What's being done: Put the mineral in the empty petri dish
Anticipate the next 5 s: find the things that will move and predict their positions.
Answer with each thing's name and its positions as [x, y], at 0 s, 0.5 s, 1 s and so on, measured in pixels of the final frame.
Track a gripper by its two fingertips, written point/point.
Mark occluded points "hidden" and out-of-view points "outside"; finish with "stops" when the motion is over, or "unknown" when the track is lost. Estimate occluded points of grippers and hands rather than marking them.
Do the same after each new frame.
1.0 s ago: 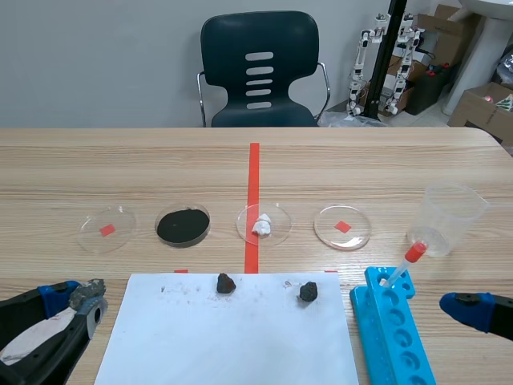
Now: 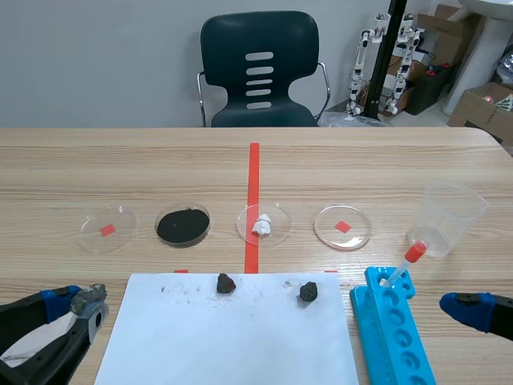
gray mineral rock: [89, 298] hidden hidden hidden hidden hidden hidden hidden [99, 225] stops
robot's left gripper: [78, 299]/[90, 306] [96, 286]/[107, 290] [114, 213]/[123, 212] [106, 206]/[115, 205] [102, 225]/[111, 224] [98, 221]/[107, 219] [97, 219]/[106, 217] [97, 222]/[106, 221] [90, 223]/[113, 220] [73, 222]/[128, 214] [73, 222]/[130, 214]

